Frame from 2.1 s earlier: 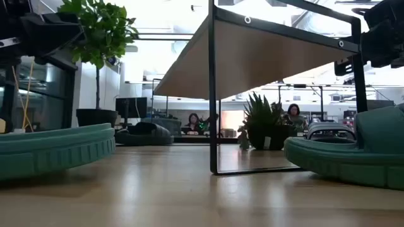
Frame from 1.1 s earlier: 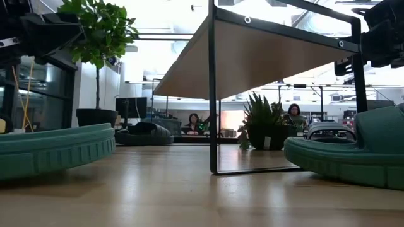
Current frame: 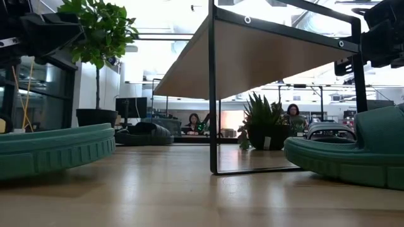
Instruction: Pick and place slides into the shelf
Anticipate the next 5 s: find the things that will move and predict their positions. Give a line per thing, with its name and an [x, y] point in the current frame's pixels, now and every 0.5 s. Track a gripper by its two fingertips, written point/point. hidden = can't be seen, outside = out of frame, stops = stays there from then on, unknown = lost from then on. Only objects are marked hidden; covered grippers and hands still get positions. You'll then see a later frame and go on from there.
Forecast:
left gripper: [83, 27]/[84, 33] [84, 28]/[85, 33] [89, 30]/[89, 35] [94, 32]/[94, 36] [98, 30]/[98, 34] [97, 28]/[97, 32] [102, 32]/[102, 37] [103, 34]/[102, 40] [105, 35]/[102, 45] stops
right gripper: [332, 43]/[335, 49] [332, 43]/[335, 49] [328, 37]/[332, 42] [323, 26]/[328, 32] [324, 14]/[329, 18] [314, 21]/[316, 25] [315, 18]/[319, 24] [307, 41]/[313, 45] [306, 63]/[311, 68] [312, 82]/[316, 88] [317, 95]/[323, 102]

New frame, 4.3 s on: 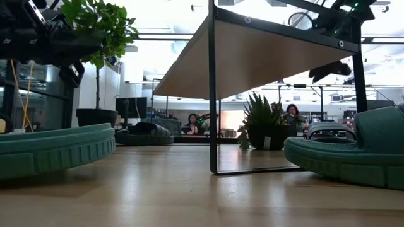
black slide sandal: [331, 136] [331, 136] [331, 136] [331, 136] [331, 136] [331, 136] [329, 124] [326, 104] [323, 84] [314, 46] [292, 19]
right gripper: [309, 77]/[313, 82] [315, 90]/[320, 96] [320, 103]/[327, 110] [324, 118]/[331, 124] [326, 126]/[332, 130] [328, 128]/[332, 131] [329, 116]/[332, 118] [327, 93]/[331, 95] [325, 70]/[329, 72] [317, 35]/[320, 37] [294, 6]/[298, 8]

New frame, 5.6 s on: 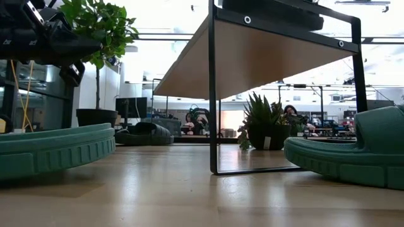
black slide sandal: [273, 13] [264, 16] [266, 17] [268, 18] [266, 20] stops

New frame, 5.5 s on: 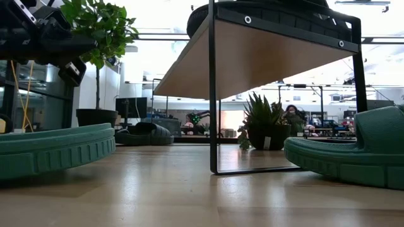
left gripper: [104, 35]/[97, 44] [104, 35]/[97, 45] [104, 36]/[97, 45] [103, 36]/[97, 46] [102, 35]/[95, 44] [102, 35]/[94, 42] [104, 35]/[95, 35] [105, 60]/[110, 63] [109, 71]/[115, 75] [115, 84]/[123, 87] [122, 89]/[132, 91]

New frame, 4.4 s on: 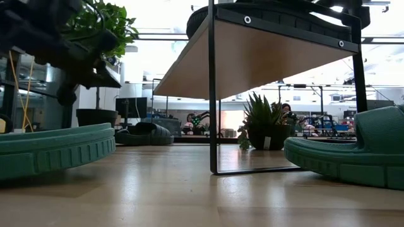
left gripper: [114, 83]/[121, 86] [121, 88]/[131, 90] [124, 95]/[133, 96] [129, 98]/[136, 99] [137, 91]/[141, 91] [135, 90]/[139, 89] [126, 90]/[130, 88] [122, 96]/[127, 94] [125, 99]/[133, 96] [127, 102]/[138, 98] [128, 108]/[140, 103]
right gripper: outside outside outside [328, 0]/[330, 2] [330, 3]/[331, 4] [330, 3]/[332, 6] [327, 2]/[330, 10] [324, 5]/[328, 12] [320, 9]/[325, 16] [317, 13]/[322, 19] [315, 15]/[320, 21]

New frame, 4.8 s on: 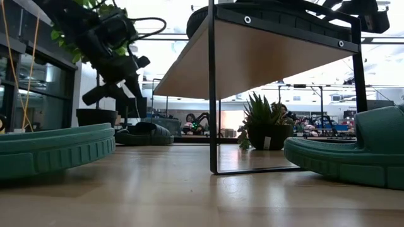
left gripper: [129, 104]/[141, 100] [127, 113]/[137, 107] [126, 122]/[132, 114] [127, 122]/[131, 113] [127, 112]/[130, 106] [121, 107]/[124, 102] [116, 95]/[120, 92] [105, 92]/[109, 90] [90, 98]/[95, 96] [88, 92]/[92, 90] [86, 76]/[90, 73]

